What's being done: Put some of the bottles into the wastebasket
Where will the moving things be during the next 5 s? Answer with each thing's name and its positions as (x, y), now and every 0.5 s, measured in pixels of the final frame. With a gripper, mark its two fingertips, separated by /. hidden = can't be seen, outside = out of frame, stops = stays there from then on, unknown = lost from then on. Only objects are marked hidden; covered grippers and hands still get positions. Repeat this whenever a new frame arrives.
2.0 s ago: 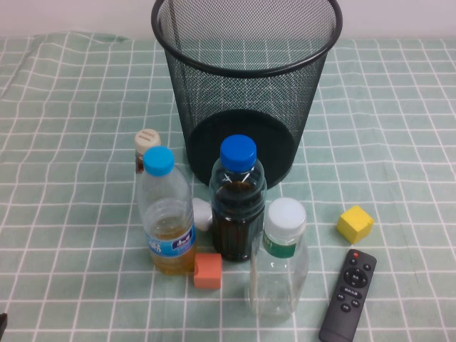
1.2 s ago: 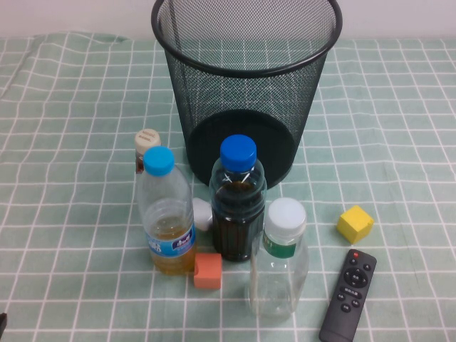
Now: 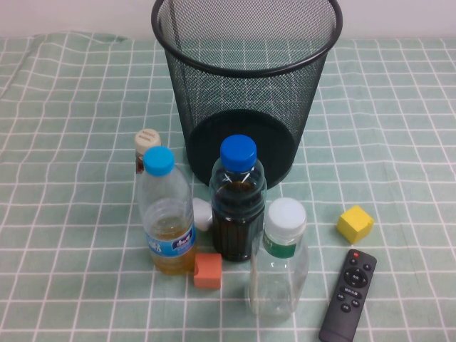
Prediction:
robot's left gripper: outside (30, 151)/(30, 151) (63, 149)/(63, 149) (54, 141)/(55, 141) (57, 95)/(96, 107) (101, 97)/(125, 116) (131, 94)/(150, 119) (145, 105)/(162, 129) (149, 109)/(166, 131) (147, 102)/(164, 122) (135, 85)/(162, 120)

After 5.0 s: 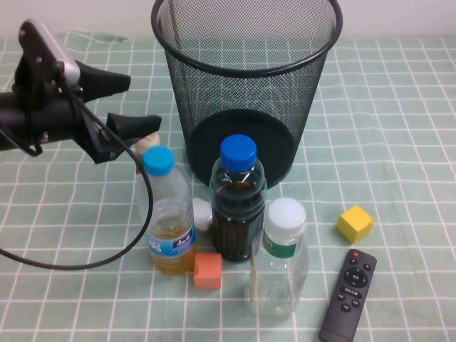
small clear bottle with beige cap: (150, 175) (150, 175) (150, 174) (141, 166) (100, 133) (59, 100) (88, 83) (164, 77) (240, 71) (244, 97) (238, 111)
robot's left gripper: (135, 85)/(162, 120) (137, 101)/(161, 138) (146, 114)/(170, 147) (149, 120)/(170, 147) (153, 130)/(164, 143) (85, 81)/(104, 90) outside outside (262, 8)/(279, 17) outside outside

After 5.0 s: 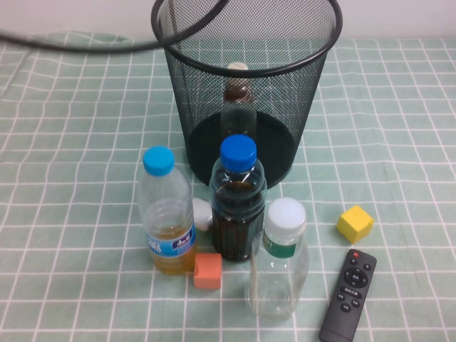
small clear bottle with beige cap: (238, 111) (250, 130) (232, 131) (237, 136) stops
robot's right gripper: outside outside outside outside outside outside outside outside outside outside (369, 187)/(369, 186)

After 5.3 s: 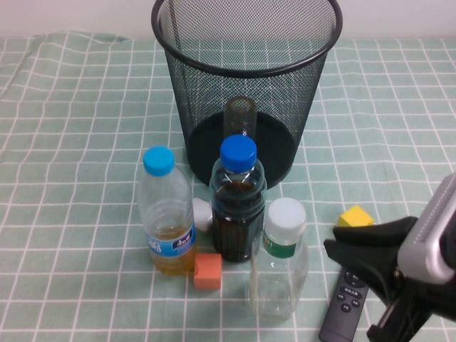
clear bottle with white cap and green label: (279, 261) (279, 261) (279, 261) (279, 261) (279, 261) (279, 261) (277, 262) (299, 257) (359, 240) (371, 164) (310, 1)
robot's right gripper: (335, 216)/(339, 210) (346, 253)/(375, 222) (282, 250)/(313, 216) (275, 235)/(314, 200) (252, 229)/(296, 193) (241, 221)/(286, 188) (220, 213)/(263, 182) (225, 207)/(248, 191) (255, 207)/(276, 194) outside outside

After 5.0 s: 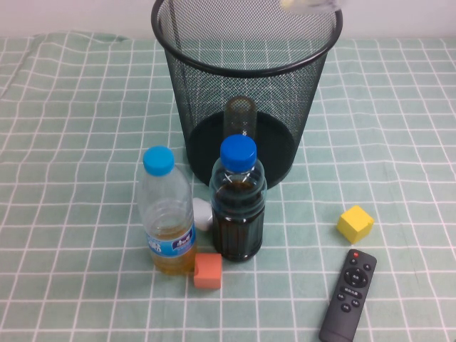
clear bottle with white cap and green label: (310, 1) (254, 37) (254, 101) (252, 108) stops

